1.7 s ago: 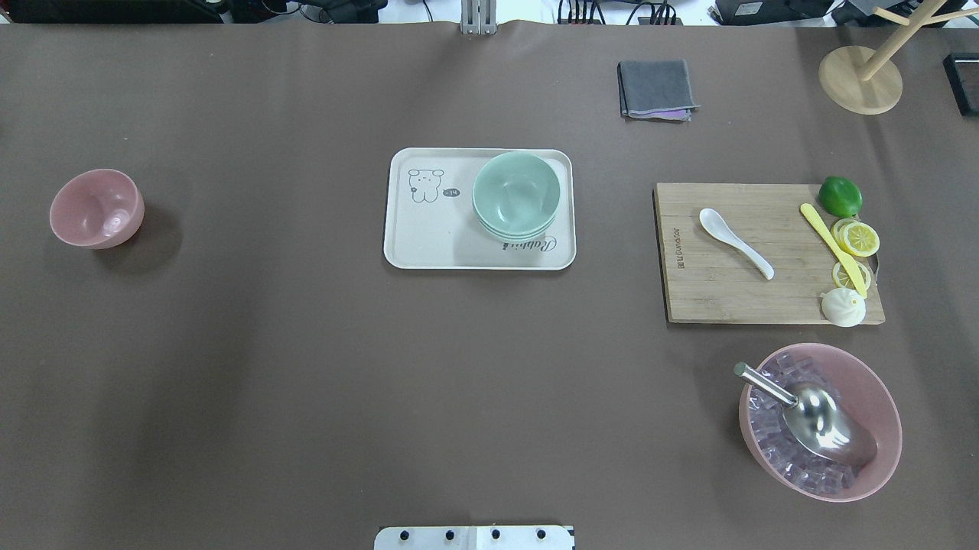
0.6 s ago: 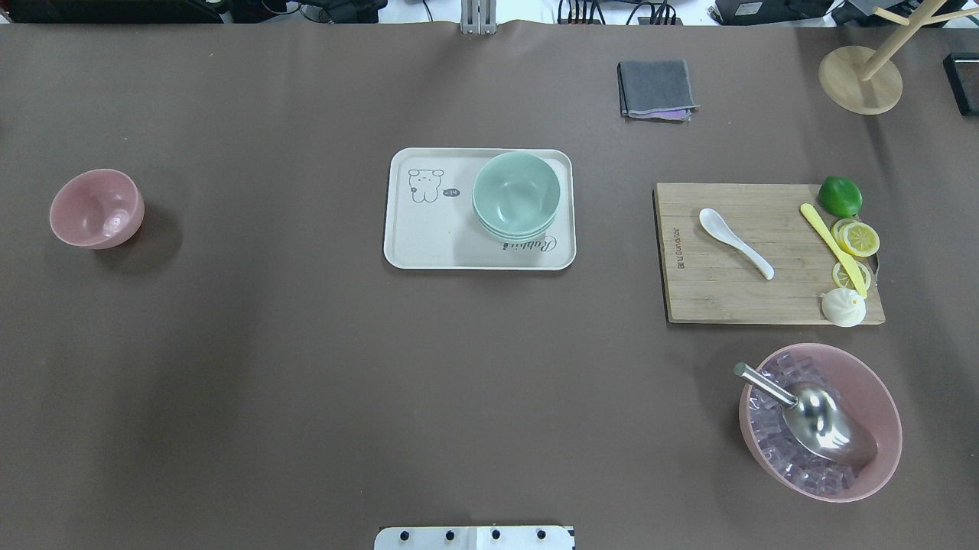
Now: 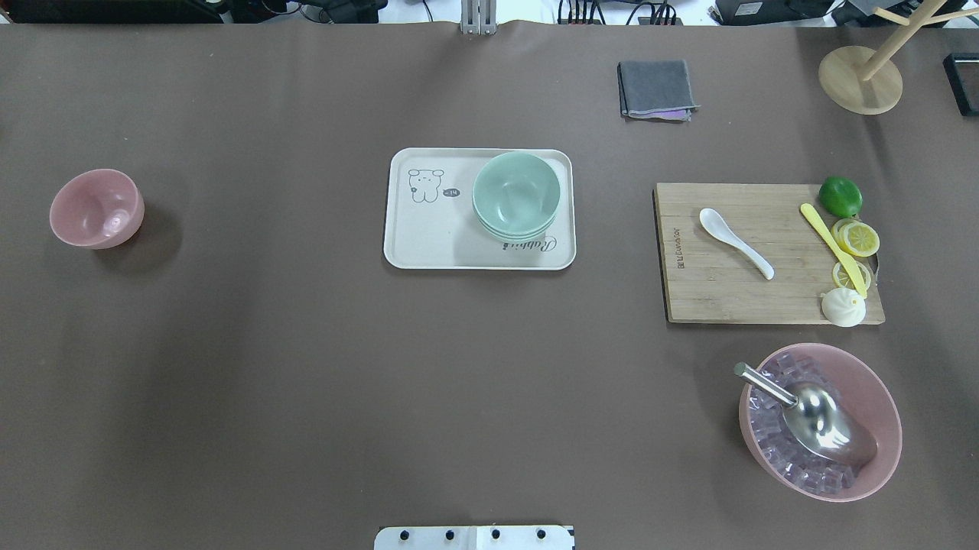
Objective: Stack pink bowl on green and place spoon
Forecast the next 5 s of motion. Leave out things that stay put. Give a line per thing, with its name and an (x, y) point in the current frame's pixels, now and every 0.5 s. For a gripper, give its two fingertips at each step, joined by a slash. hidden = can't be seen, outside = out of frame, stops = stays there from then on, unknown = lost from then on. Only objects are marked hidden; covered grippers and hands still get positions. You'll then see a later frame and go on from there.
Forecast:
small pink bowl: (96, 209) (96, 209) (96, 209) (96, 209) (96, 209) (96, 209) (98, 211) (125, 189) (211, 137) (351, 158) (484, 177)
robot's left gripper: outside outside outside outside/(48, 189) (15, 193)/(63, 197) (38, 201)/(72, 205) (59, 204)/(61, 204) (84, 185)/(86, 186) (171, 145)/(173, 145) (318, 163)/(320, 163) (435, 188)/(437, 187)
robot's right gripper: outside (943, 188)/outside (866, 181)/(925, 176) (852, 181)/(912, 176) stops

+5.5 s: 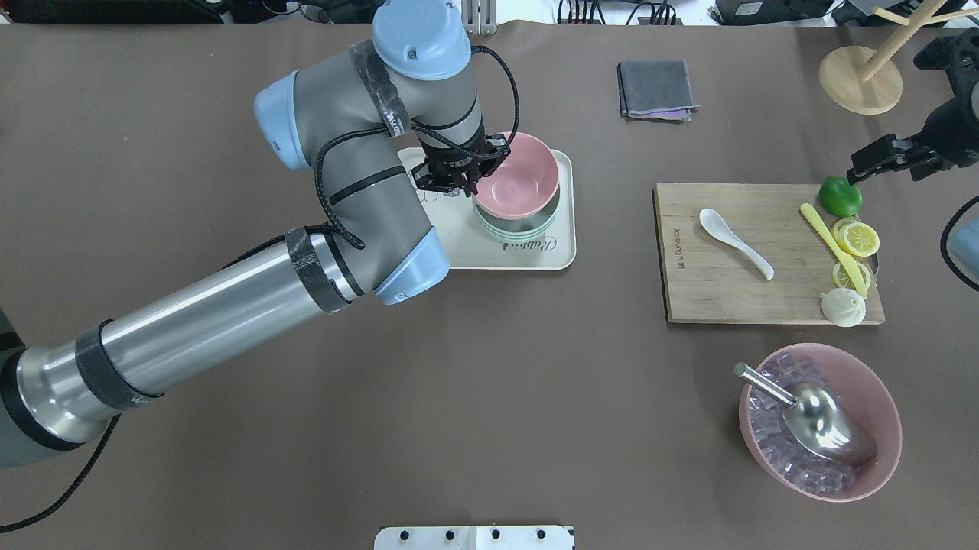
robot's left gripper: (468, 188)/(471, 187) (471, 189)/(474, 188) (473, 193)/(475, 192) (475, 199)/(477, 199) (477, 200)/(479, 199) (453, 198)/(491, 186) (323, 172)/(380, 158) (82, 141)/(135, 142) outside outside outside
robot's right gripper: (851, 179)/(911, 175) (851, 178)/(910, 174) (851, 179)/(911, 175) (851, 179)/(911, 175) (851, 179)/(911, 175) (850, 179)/(910, 174) (827, 176)/(885, 168) (780, 194)/(830, 170) (754, 235)/(794, 201) (738, 265)/(773, 232) (740, 267)/(764, 244)

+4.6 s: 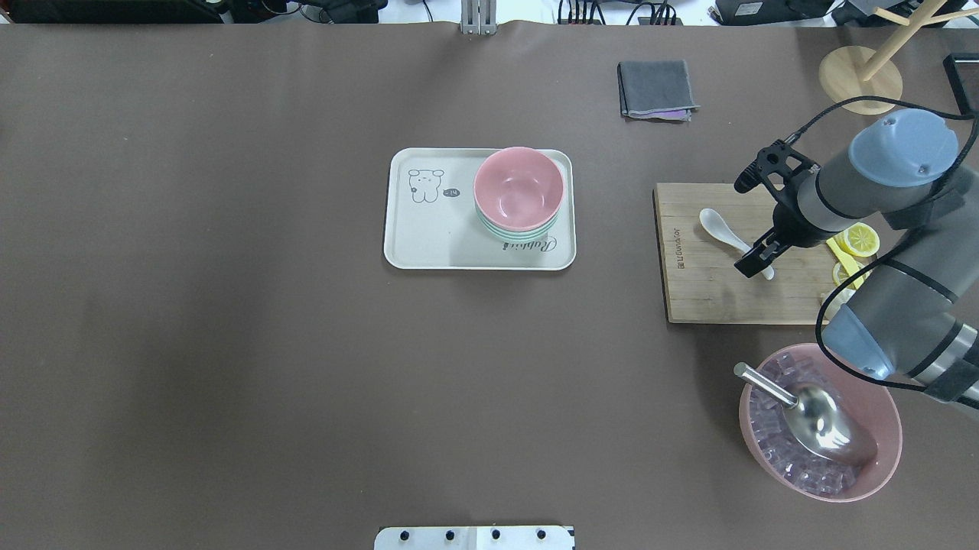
white ceramic spoon: (734, 241) (734, 241) (734, 241) (733, 240) (721, 214) (686, 164) (597, 144) hidden hidden hidden hidden
robot's right gripper: (739, 266)/(772, 234) (740, 267)/(762, 246) (743, 264)/(756, 252) (744, 263)/(754, 254) (736, 247)/(743, 240) (696, 190)/(705, 185) (600, 164)/(612, 164) (515, 185)/(527, 186) (516, 208)/(528, 207) stops

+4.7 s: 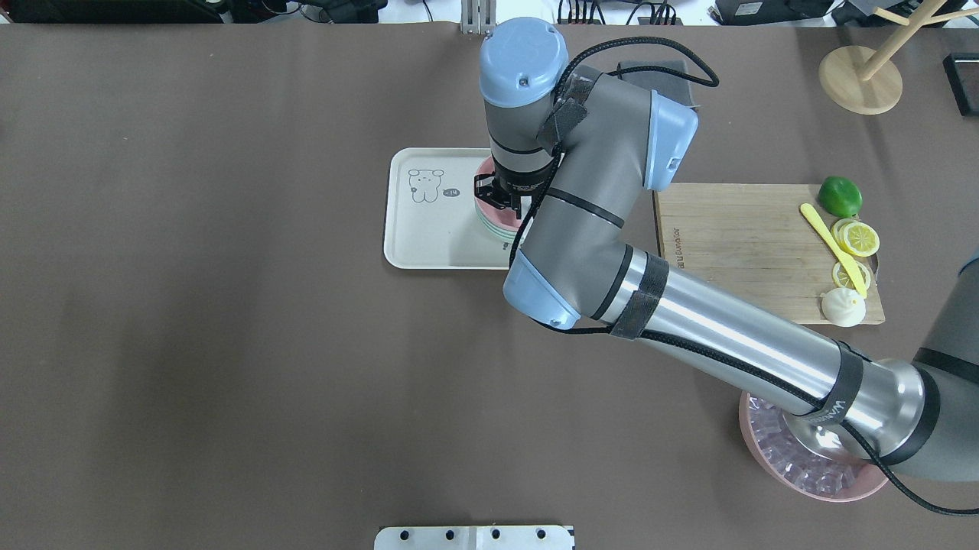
robot's right gripper: (522, 211)/(533, 211) (523, 210)/(535, 209) (524, 213)/(536, 212) (516, 212)/(545, 208) (544, 167)/(603, 162) (681, 86)/(744, 83) (894, 76)/(958, 63) outside outside outside outside

